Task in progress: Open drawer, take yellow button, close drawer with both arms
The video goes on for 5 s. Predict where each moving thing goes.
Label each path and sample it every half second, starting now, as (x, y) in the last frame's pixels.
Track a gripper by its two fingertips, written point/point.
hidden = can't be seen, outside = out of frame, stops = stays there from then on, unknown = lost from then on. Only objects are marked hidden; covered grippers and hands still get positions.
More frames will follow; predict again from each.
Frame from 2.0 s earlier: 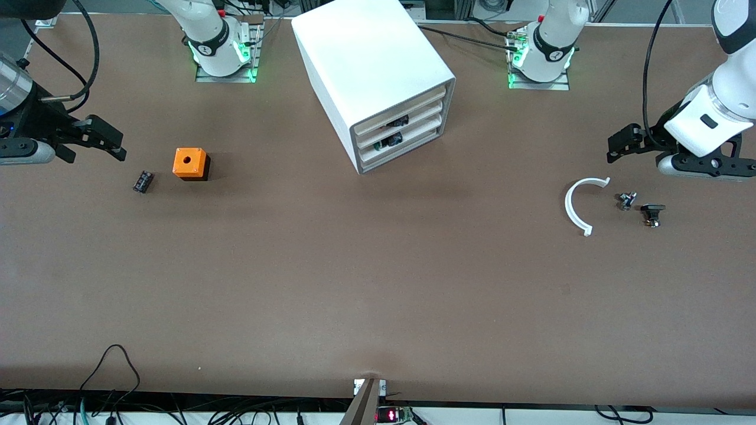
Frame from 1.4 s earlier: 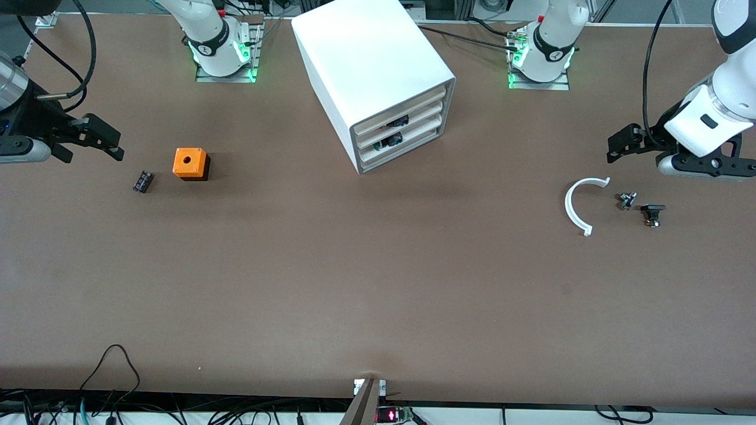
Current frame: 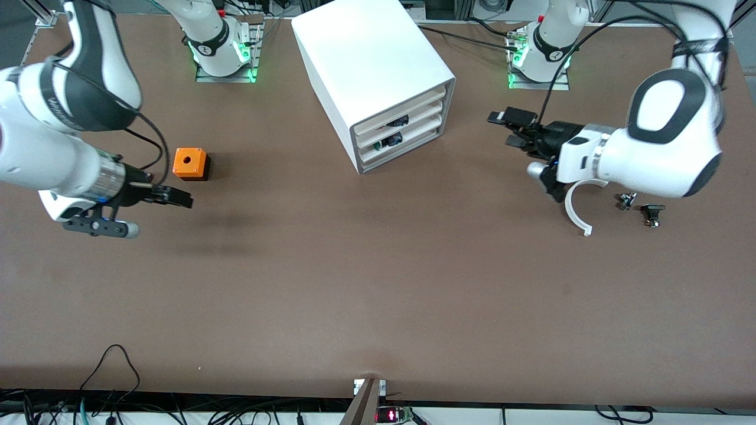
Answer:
white top drawer: (383, 78) (383, 78) (383, 78) (383, 78) (383, 78) (393, 95) (414, 127) (425, 143) stops
yellow push button with black body: hidden hidden hidden hidden hidden (402, 116) (424, 148) (436, 166) stops
robot's left gripper: (489, 118)/(505, 139) (452, 123)/(459, 145) (437, 113)/(439, 132) (419, 99)/(419, 112) (411, 99)/(411, 103) (421, 112)/(421, 114) (450, 152)/(450, 154) (460, 162)/(461, 167) (480, 158)/(490, 173) (504, 164)/(526, 177) (527, 174)/(560, 188)
robot's right gripper: (153, 198)/(189, 204) (204, 199)/(238, 213) (231, 200)/(263, 219) (244, 202)/(275, 226) (266, 201)/(293, 228) (294, 194)/(318, 224) (332, 185)/(354, 216) (378, 171)/(397, 202) (418, 159)/(434, 189) (430, 155)/(445, 184) (437, 164)/(444, 178)

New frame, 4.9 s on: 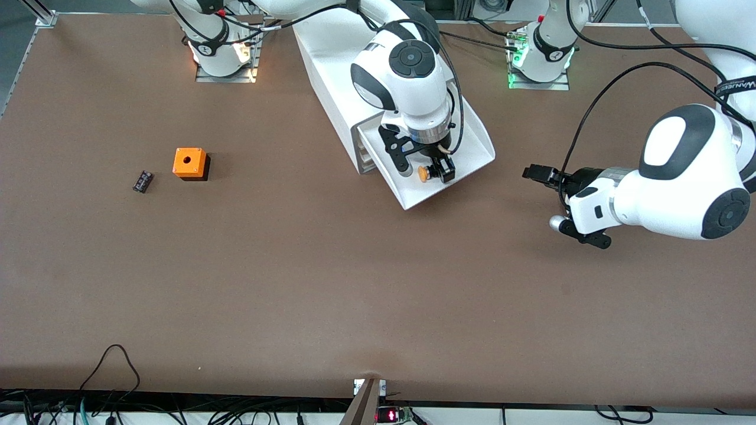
white top drawer: (425, 143) (425, 143) (425, 143) (425, 143) (425, 143) (424, 141) (415, 129) (406, 116) (394, 97) (385, 83) (383, 78)
yellow push button with black body: (436, 169) (435, 170) (401, 186) (313, 221) (227, 244) (193, 255) stops
robot's left gripper: (525, 173)/(556, 186) (532, 175)/(570, 190) (533, 175)/(571, 190) (495, 197)/(535, 197) (465, 215)/(499, 203) (448, 203)/(481, 191) (432, 191)/(464, 178) (416, 169)/(448, 157) (406, 150)/(438, 139) (398, 138)/(430, 127) (396, 133)/(428, 122)
robot's right gripper: (435, 161)/(445, 179) (439, 165)/(446, 178) (402, 172)/(413, 184) (306, 211)/(320, 222) (217, 237)/(233, 242) (184, 251)/(199, 252) (186, 252)/(200, 253) (184, 251)/(201, 251) (147, 260)/(182, 261) (109, 232)/(149, 234) (83, 185)/(128, 187)

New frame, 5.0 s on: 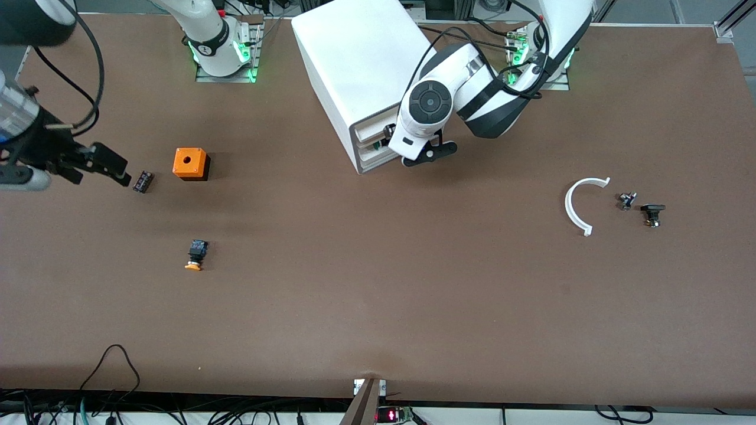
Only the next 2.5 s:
robot's left gripper: (396, 132)/(428, 121) (394, 128)/(426, 118) (393, 126)/(424, 116) (418, 141)/(453, 132) (480, 153)/(522, 155) (566, 169)/(612, 176)
robot's right gripper: (82, 180)/(126, 182) (85, 165)/(130, 168) (80, 156)/(127, 160) (71, 156)/(120, 158) stops

